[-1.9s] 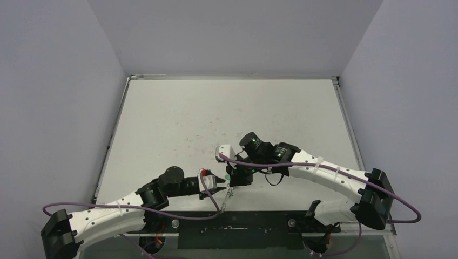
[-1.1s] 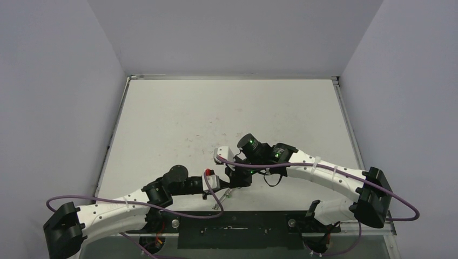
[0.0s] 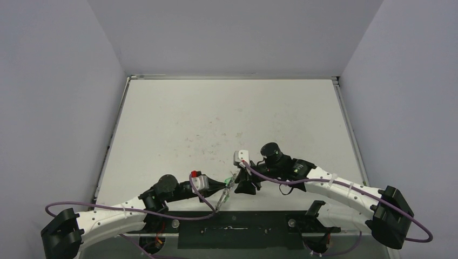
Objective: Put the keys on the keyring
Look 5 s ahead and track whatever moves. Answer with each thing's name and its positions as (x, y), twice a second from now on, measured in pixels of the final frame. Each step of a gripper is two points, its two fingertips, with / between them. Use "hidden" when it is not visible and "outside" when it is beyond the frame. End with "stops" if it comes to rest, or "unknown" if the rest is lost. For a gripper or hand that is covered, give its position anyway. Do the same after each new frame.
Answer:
key with green tag: (228, 181) (223, 179) (221, 179) (221, 179) (221, 179) (221, 180) hidden hidden (221, 185) stops
robot's right gripper: (235, 191)/(234, 182) (229, 187)/(229, 181) (228, 190)/(228, 186) (229, 186)/(229, 179) (227, 189)/(227, 182) (227, 187)/(227, 185) stops

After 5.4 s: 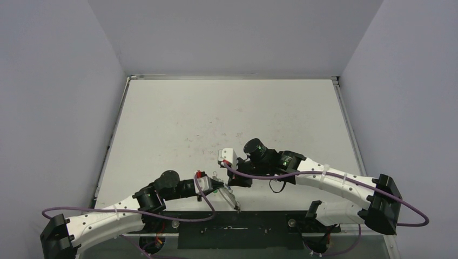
large flat metal keyring: (226, 192) (226, 191) (226, 190) (221, 179) (214, 164) (208, 154) stops
key with green tag: (217, 188) (217, 183) (218, 182) (212, 185) (200, 180) (187, 161) stops
robot's left gripper: (223, 183)/(224, 185) (222, 183)/(223, 185) (222, 181)/(222, 183) (219, 166)/(220, 167) (204, 146)/(206, 147) (175, 134)/(196, 135) (154, 144)/(177, 144) (145, 150)/(167, 149) (143, 141)/(165, 141) (146, 136)/(167, 136) (145, 137)/(166, 135)
robot's right gripper: (228, 184)/(229, 182) (232, 189)/(233, 173) (234, 179)/(242, 157) (237, 172)/(248, 153) (251, 159)/(268, 148) (269, 145)/(289, 141) (286, 138)/(310, 138) (294, 144)/(317, 145) (302, 134)/(324, 139) (299, 136)/(320, 140) (298, 131)/(319, 135)

